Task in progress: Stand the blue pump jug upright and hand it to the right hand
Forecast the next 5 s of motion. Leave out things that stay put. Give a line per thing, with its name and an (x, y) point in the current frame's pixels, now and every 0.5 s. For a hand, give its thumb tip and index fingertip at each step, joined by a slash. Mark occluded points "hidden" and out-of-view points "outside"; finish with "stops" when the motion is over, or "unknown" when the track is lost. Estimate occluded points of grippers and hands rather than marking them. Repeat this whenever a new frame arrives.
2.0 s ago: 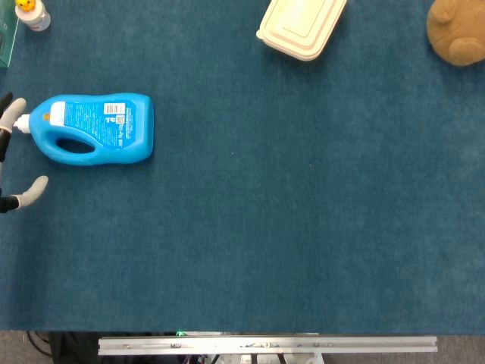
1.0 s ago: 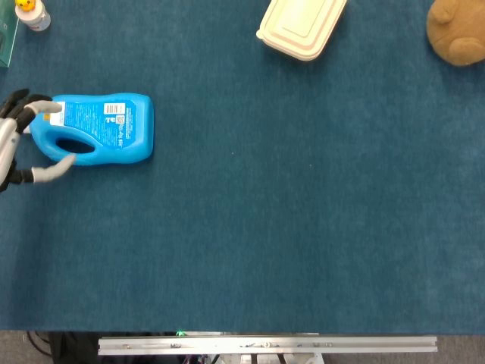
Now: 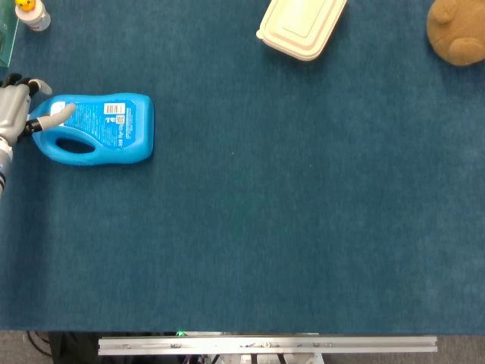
blue pump jug: (88, 128) (110, 137) (137, 152) (141, 154) (141, 154) (142, 154) (151, 151) (153, 150) (153, 150) (153, 150) (136, 155)
left robot hand: (73, 106)/(50, 93) (88, 129)/(66, 117) (107, 174)/(86, 160) (99, 199)/(89, 161) (61, 194)/(69, 132) (88, 204)/(106, 137) (122, 194)/(143, 122) (158, 176)/(153, 127) (201, 168)/(193, 141) (238, 168)/(224, 145) (196, 140)/(174, 119)

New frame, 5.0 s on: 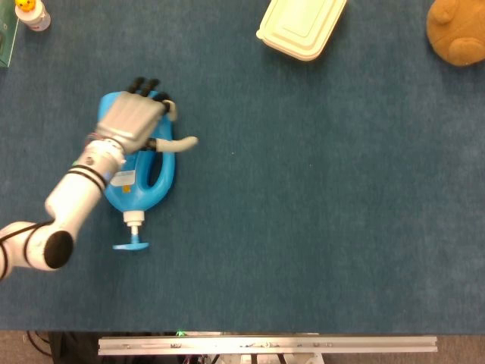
blue pump jug: (136, 155) (102, 165) (101, 166) (101, 166) (101, 166) (98, 159) (95, 157) stops
left robot hand: (196, 140)/(174, 119) (116, 138)/(87, 124) (86, 165)/(59, 143) (62, 202)/(75, 136) (90, 211)/(114, 141) (80, 192)/(106, 123) (73, 184)/(96, 111) (110, 208)/(131, 163) (131, 208)/(150, 175) (142, 208)/(160, 179) (140, 206)/(155, 181)

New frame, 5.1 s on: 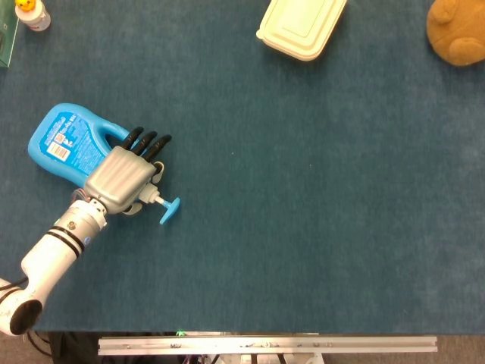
blue pump jug: (94, 156) (95, 158) (99, 159) (107, 159) (127, 157) (146, 157) (159, 153) (167, 145) (160, 136) (156, 138) (149, 141)
left robot hand: (140, 206)/(155, 181) (144, 208)/(155, 187) (144, 201)/(151, 178) (145, 184)/(149, 158) (148, 171)/(152, 142) (149, 158)/(154, 124) (152, 149)/(158, 116) (156, 136)/(160, 107) (156, 128)/(161, 98) (148, 129)/(155, 102) (141, 138)/(158, 102)

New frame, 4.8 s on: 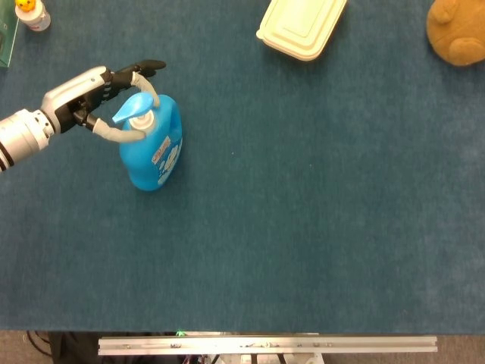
left robot hand: (144, 135)/(157, 105) (137, 142)/(160, 96) (127, 149)/(151, 86) (121, 148)/(144, 77) (102, 144)/(119, 70) (57, 143)/(62, 68) (42, 163)/(34, 84) (43, 185)/(25, 104) (78, 194)/(55, 117) (112, 193)/(85, 121) (139, 193)/(108, 124)

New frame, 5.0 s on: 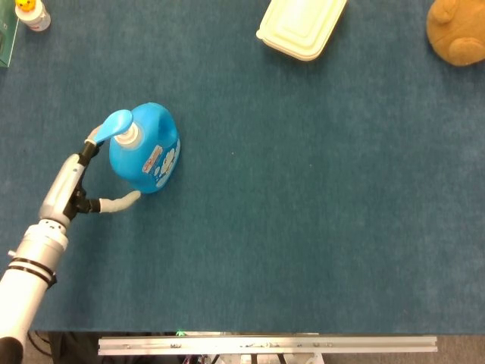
blue pump jug: (144, 146) (144, 146) (148, 146) (159, 143) (160, 138) (150, 139) (151, 140) (152, 141) (152, 141) (151, 141) (159, 140)
left robot hand: (139, 193)/(108, 124) (158, 177)/(125, 123) (162, 171)/(130, 116) (167, 169)/(146, 110) (162, 165)/(156, 100) (148, 165)/(152, 94) (133, 167)/(123, 93) (130, 174)/(111, 100) (144, 177)/(123, 111) (151, 166)/(130, 114) (155, 161)/(135, 114)

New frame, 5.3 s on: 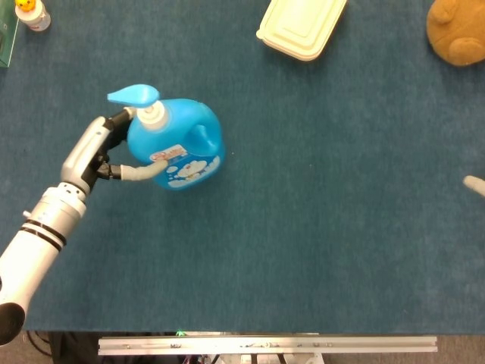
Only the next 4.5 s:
blue pump jug: (174, 140) (197, 138) (199, 129) (206, 130) (217, 138) (225, 143) (227, 144) (228, 143) (229, 143) (232, 146)
left robot hand: (167, 163)/(146, 112) (187, 160)/(167, 107) (189, 152)/(169, 99) (196, 154)/(175, 99) (207, 163)/(187, 106) (214, 168)/(195, 111) stops
right robot hand: (466, 180)/(483, 93) (403, 152)/(413, 78) (358, 145)/(362, 130) (324, 134)/(325, 103) (279, 135)/(276, 93) (257, 136)/(250, 96) (251, 136)/(237, 101) (249, 135)/(231, 103) (247, 132)/(231, 104) (246, 130)/(234, 105)

